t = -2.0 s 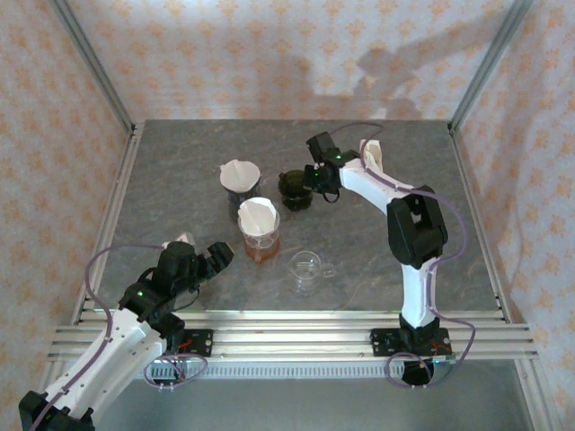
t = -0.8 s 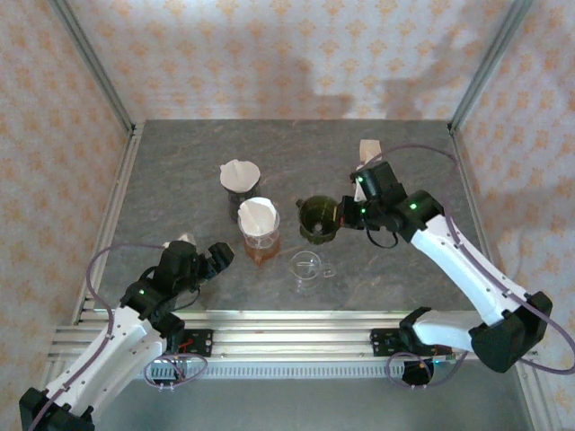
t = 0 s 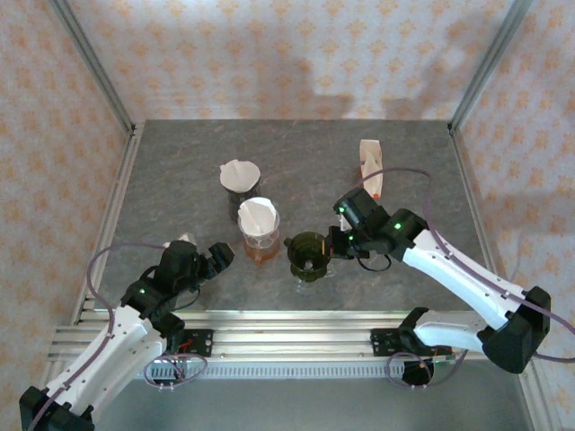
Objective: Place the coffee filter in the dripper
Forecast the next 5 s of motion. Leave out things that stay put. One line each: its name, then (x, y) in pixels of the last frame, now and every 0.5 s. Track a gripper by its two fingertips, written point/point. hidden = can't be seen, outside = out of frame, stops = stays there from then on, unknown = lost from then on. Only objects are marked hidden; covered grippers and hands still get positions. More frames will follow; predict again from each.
robot's right gripper: (327, 249)/(327, 249) (324, 249)/(324, 249) (320, 251)/(327, 252) (324, 237)/(342, 239) (355, 180)/(366, 184) (372, 160)/(377, 161) (373, 161)/(379, 161) (373, 162)/(380, 162) (372, 164)/(378, 164) (376, 164)/(376, 164) (384, 163)/(384, 163)

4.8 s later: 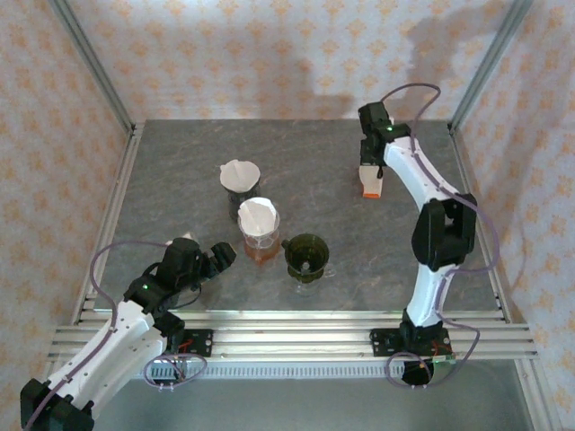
white paper coffee filter: (371, 162) (351, 191) (334, 215) (318, 238) (310, 249) (308, 250) (306, 250) (310, 249) (312, 248) (311, 248) (307, 250)
robot's left gripper: (208, 269)/(231, 252) (208, 267)/(231, 251) (208, 266)/(231, 250) (208, 266)/(230, 249) (210, 265)/(232, 249) (224, 246)/(245, 234) (249, 244)/(271, 239) (253, 245)/(273, 240) (253, 247)/(274, 242) stops
robot's right gripper: (381, 157)/(381, 157) (378, 174)/(378, 174) (343, 210)/(343, 210) (328, 235)/(328, 235) (326, 239)/(326, 239) (324, 234)/(324, 234) (310, 238)/(313, 237) (308, 232)/(327, 226) (320, 235)/(338, 236) (325, 242)/(331, 243) (323, 238)/(323, 238)

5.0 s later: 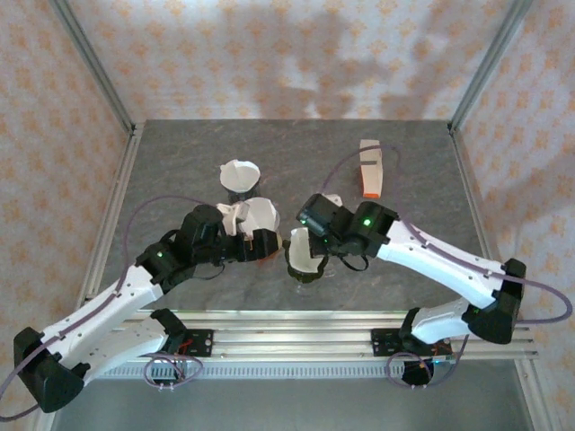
robot's left gripper: (259, 245)/(280, 241) (270, 249)/(292, 250) (271, 253)/(291, 254) stops
robot's right gripper: (323, 240)/(323, 240) (324, 241)/(324, 241) (323, 242)/(323, 242) (321, 240)/(329, 238) (326, 246)/(326, 246) (322, 247)/(333, 245) (327, 249)/(328, 249) (319, 246)/(338, 244) (315, 259)/(334, 256) (320, 262)/(335, 259) (311, 250)/(335, 248)

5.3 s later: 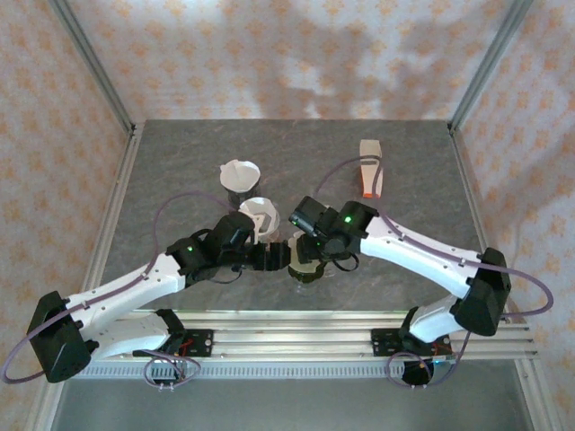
robot's right gripper: (307, 254)/(330, 251) (311, 259)/(334, 256) (309, 260)/(332, 257) (310, 261)/(332, 257) (316, 255)/(337, 252) (319, 261)/(338, 258) (316, 257)/(338, 254) (320, 260)/(341, 257) (319, 258)/(341, 256) (315, 263)/(335, 260) (317, 262)/(336, 259)

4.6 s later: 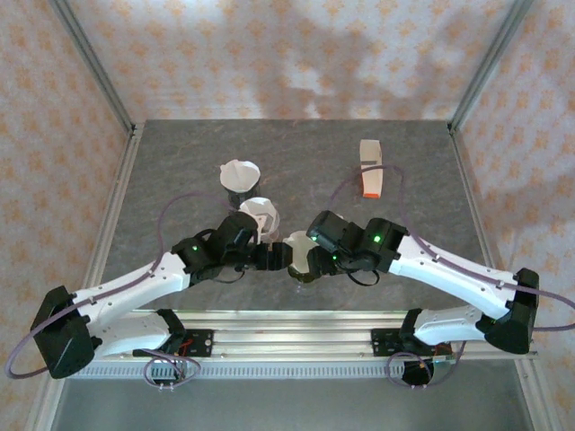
robot's right gripper: (315, 263)/(335, 260) (317, 262)/(336, 259) (318, 261)/(337, 258) (319, 257)/(341, 254) (306, 239)/(331, 232) (301, 237)/(326, 228) (300, 235)/(324, 227) (299, 233)/(324, 226) (317, 236)/(336, 233) (325, 245)/(326, 245) (327, 248)/(327, 248)

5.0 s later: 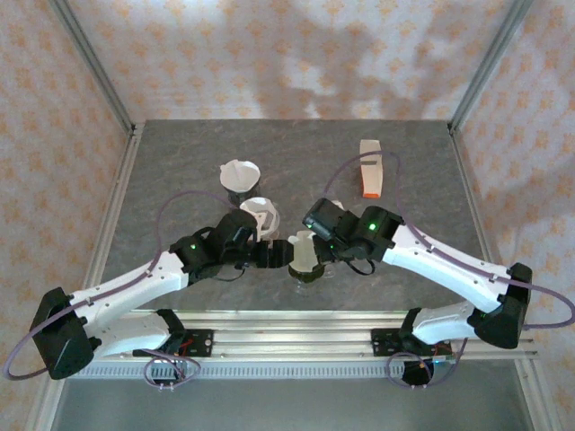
robot's left gripper: (272, 253)/(293, 253) (272, 253)/(293, 253) (273, 254)/(293, 254) (272, 254)/(293, 254) (270, 252)/(294, 252) (266, 245)/(293, 246) (210, 207)/(238, 199) (166, 201)/(196, 185) (151, 195)/(184, 183) (155, 202)/(186, 194) (164, 208)/(195, 201)
robot's right gripper: (326, 248)/(328, 247) (317, 252)/(340, 248) (320, 260)/(335, 257) (319, 259)/(334, 256) (315, 259)/(337, 255) (314, 251)/(349, 246) (334, 221)/(373, 218) (353, 211)/(394, 213) (360, 210)/(399, 215) (360, 212)/(399, 216) (367, 212)/(406, 219)

